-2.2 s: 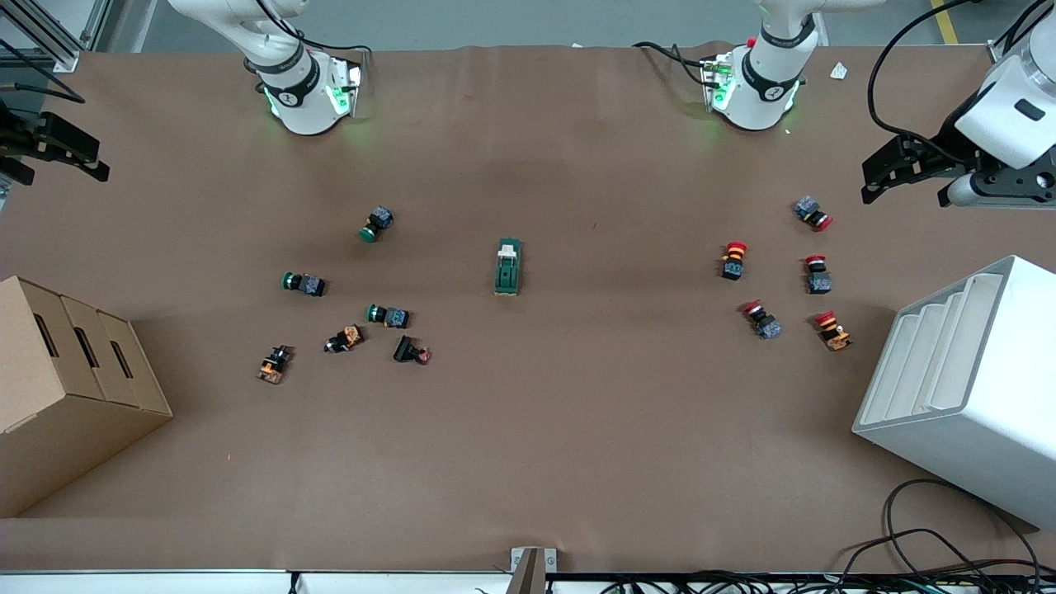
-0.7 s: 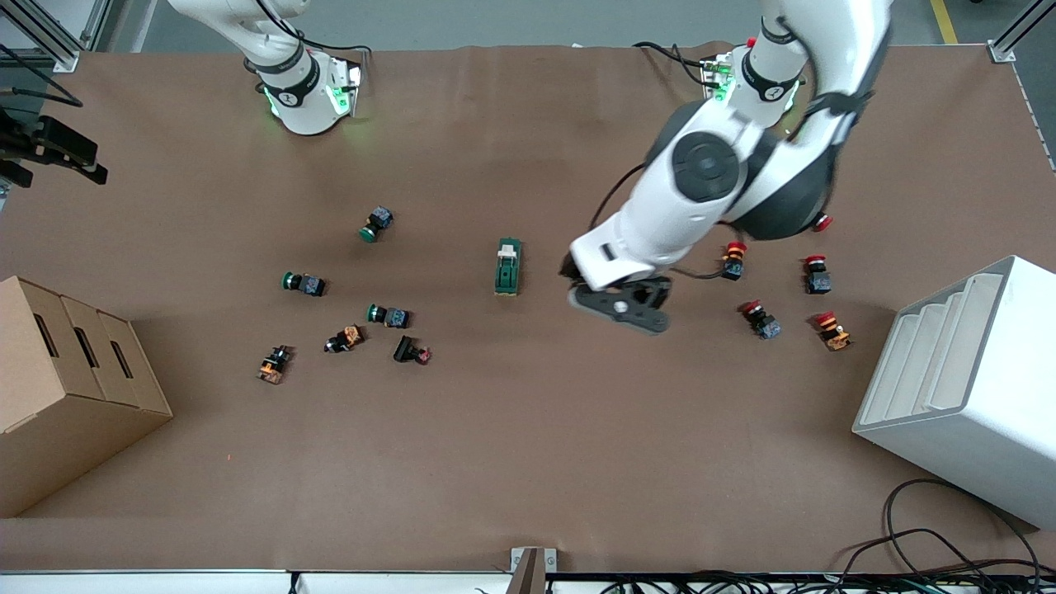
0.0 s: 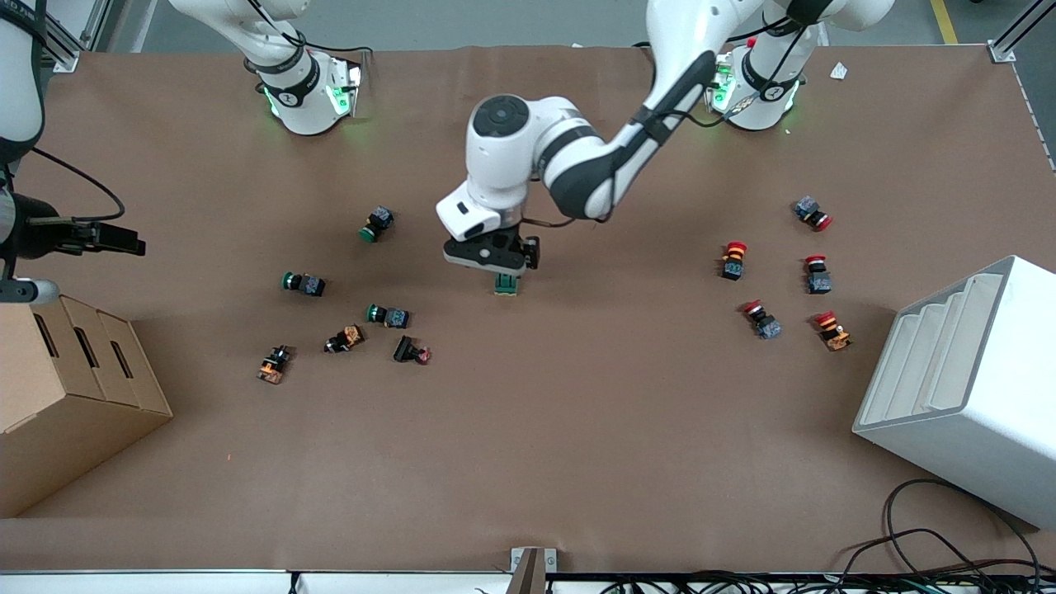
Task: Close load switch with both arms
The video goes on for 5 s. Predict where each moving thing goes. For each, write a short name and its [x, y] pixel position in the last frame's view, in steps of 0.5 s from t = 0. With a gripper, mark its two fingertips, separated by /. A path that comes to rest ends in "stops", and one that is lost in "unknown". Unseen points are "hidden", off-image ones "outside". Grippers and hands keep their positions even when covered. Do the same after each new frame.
robot's left gripper: [469, 264]/[516, 274] [470, 247]/[513, 247] [480, 246]/[521, 247] [480, 253]/[520, 257] stops
robot's right gripper: [83, 248]/[141, 248] [165, 248]/[214, 260] [329, 254]/[370, 277] [436, 265]/[466, 292] [467, 268]/[497, 293] [478, 260]/[511, 280] [491, 249]/[525, 268] [499, 250]/[532, 268] stops

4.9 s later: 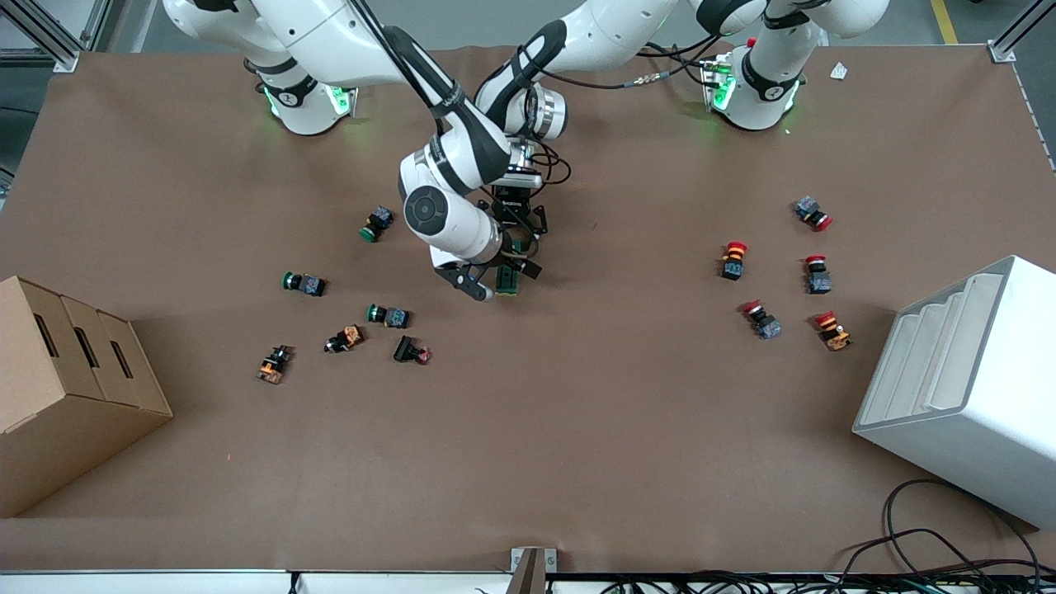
robot's left gripper: [488, 250]/[527, 254] [489, 252]/[528, 255] [489, 252]/[528, 255] [489, 253]/[528, 256] [489, 256]/[529, 259] [491, 261]/[531, 264] [491, 268]/[531, 269] [477, 259]/[518, 253] [478, 251]/[526, 237] [629, 297]/[690, 279] [798, 290]/[868, 279]
robot's right gripper: [502, 250]/[535, 270] [506, 265]/[538, 285] [510, 271]/[543, 292] [511, 281]/[543, 302] [497, 299]/[529, 319] [420, 320]/[457, 336] [277, 338]/[323, 345] [162, 304]/[220, 308] [111, 284]/[171, 286] [81, 272]/[144, 275] [75, 260]/[139, 262]

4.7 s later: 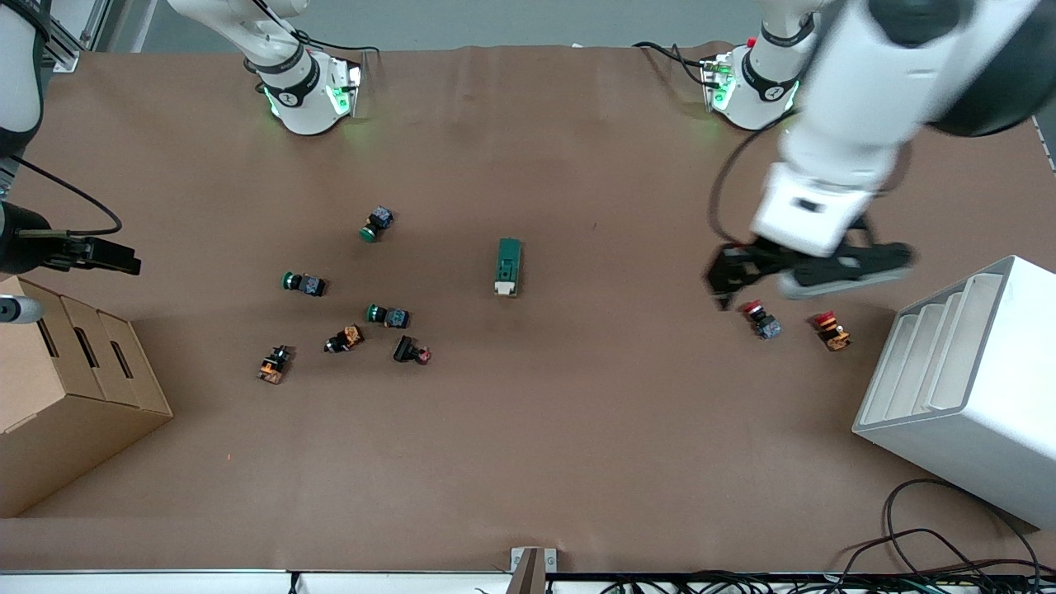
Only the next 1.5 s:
robot's left gripper: [722, 306]/[787, 294] [833, 256]/[907, 249] [877, 177]/[954, 176] [870, 157]/[946, 157]
robot's right gripper: [72, 265]/[136, 268] [73, 254]/[135, 257] [68, 223]/[132, 224] [65, 191]/[131, 191]

